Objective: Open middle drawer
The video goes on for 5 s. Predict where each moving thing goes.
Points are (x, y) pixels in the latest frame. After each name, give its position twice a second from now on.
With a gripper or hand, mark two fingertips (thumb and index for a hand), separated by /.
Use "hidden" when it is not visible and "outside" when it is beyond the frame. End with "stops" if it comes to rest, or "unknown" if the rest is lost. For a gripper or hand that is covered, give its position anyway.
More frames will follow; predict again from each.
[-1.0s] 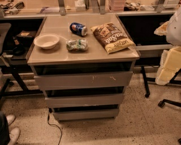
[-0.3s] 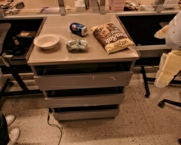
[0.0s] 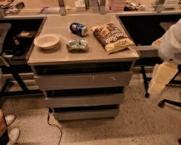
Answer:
robot gripper: (151, 95)/(152, 45) (141, 103)/(142, 61) (131, 110)/(133, 72) (122, 116)/(124, 82) (113, 121)/(114, 91) (109, 122)/(112, 94) (106, 122)/(110, 96) (103, 122)/(109, 97) (102, 121)/(109, 97) (101, 116)/(107, 95) (100, 113)/(107, 93)

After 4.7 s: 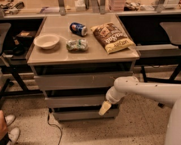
grey drawer: (84, 97) (84, 97) (84, 97) (84, 97) (85, 98) (85, 100) (85, 102) (85, 105) (85, 107) (85, 108) (86, 111)
robot gripper: (101, 114)/(107, 94) (100, 113)/(106, 93) (99, 113)/(105, 94) (99, 114)/(104, 95) (98, 115)/(104, 96) (100, 117)/(105, 99) (102, 120)/(108, 102) (105, 126)/(111, 106) (106, 130)/(113, 109) (108, 134)/(115, 113) (113, 140)/(120, 118)
human hand: (0, 118)/(1, 111) (1, 117)/(7, 109) (2, 120)/(9, 112) (3, 123)/(10, 116) outside outside outside outside outside outside outside

